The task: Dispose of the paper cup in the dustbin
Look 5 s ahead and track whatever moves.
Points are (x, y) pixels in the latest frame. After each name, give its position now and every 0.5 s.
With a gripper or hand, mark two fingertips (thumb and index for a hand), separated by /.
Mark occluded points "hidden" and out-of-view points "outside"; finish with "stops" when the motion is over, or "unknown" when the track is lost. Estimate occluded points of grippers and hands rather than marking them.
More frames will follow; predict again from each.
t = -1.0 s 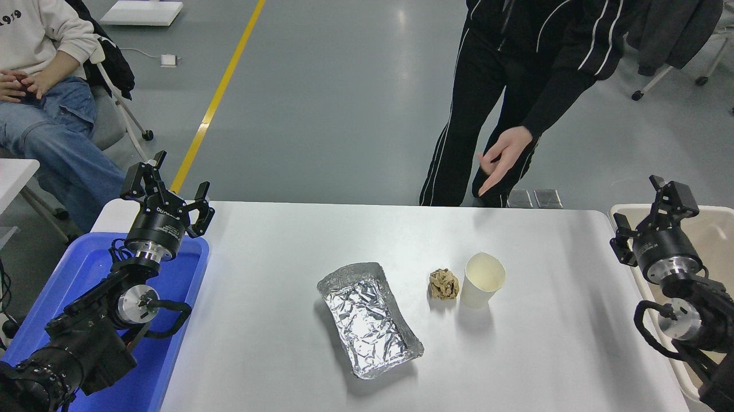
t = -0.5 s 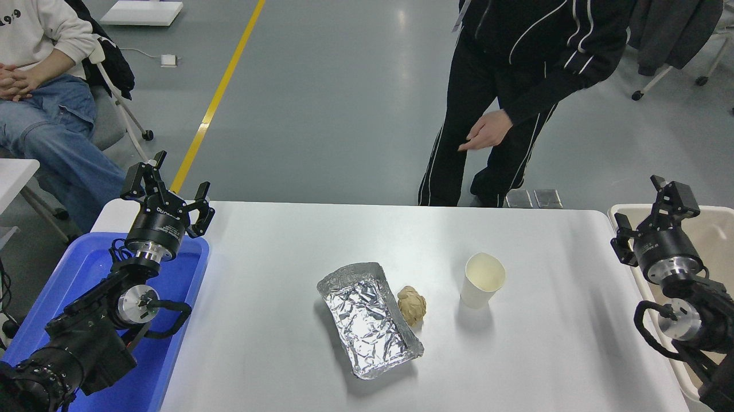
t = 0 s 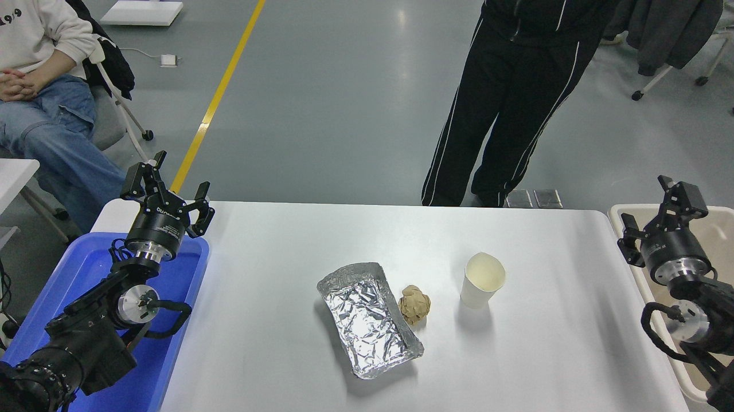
white paper cup: (482, 280) (482, 280) (482, 280) (482, 280) (482, 280) (482, 280) (482, 280) (482, 280) (485, 286) (491, 272) (513, 238)
seated person's left hand: (21, 72)/(29, 82) (26, 74)/(36, 85) (19, 77)/(30, 89) (10, 74)/(26, 88) outside outside outside outside (88, 98)/(79, 112) (119, 125)/(115, 139) (140, 137)/(138, 151)
seated person's right hand: (11, 76)/(3, 88) (15, 75)/(8, 86) (15, 77)/(8, 87) (6, 69)/(3, 84) outside outside outside outside outside (69, 39)/(86, 45) (77, 42)/(94, 42)
robot's right gripper: (665, 174)/(630, 208) (662, 169)/(626, 204) (663, 155)/(633, 192) (604, 129)/(614, 161) (526, 193)/(559, 196) (475, 258)/(506, 247) (477, 273)/(508, 260) (477, 280)/(494, 274) (489, 285)/(489, 285) (494, 282)/(494, 282) (506, 240)/(506, 240)

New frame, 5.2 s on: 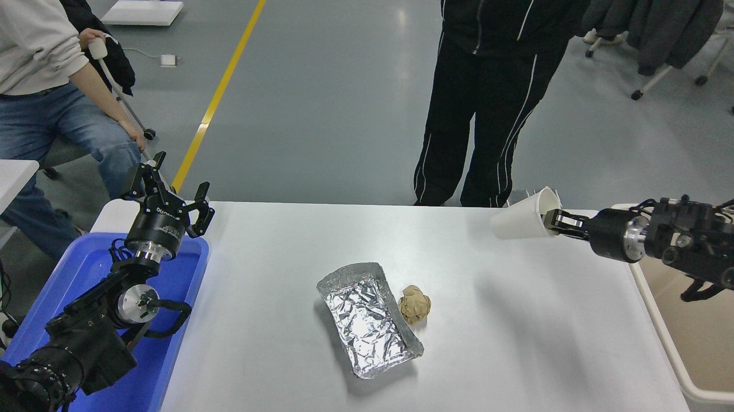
white paper cup: (528, 216) (571, 170) (658, 153) hidden hidden hidden (727, 287) hidden hidden hidden hidden
seated person's left hand: (145, 137)/(143, 151) (64, 90)/(72, 99) (26, 90)/(33, 98) (33, 91)/(40, 102) (19, 115)/(14, 128) (15, 124)/(6, 136) stops
seated person's right hand: (83, 45)/(100, 40) (115, 59)/(132, 62) (111, 90)/(127, 100) (74, 41)/(75, 44) (49, 3)/(39, 0) stops
robot's right gripper: (526, 222)/(526, 222) (575, 173)/(575, 173) (657, 147)/(657, 147) outside outside outside outside (728, 262)/outside (711, 174)/(710, 218) (667, 74)/(634, 121) (648, 105)/(603, 142)

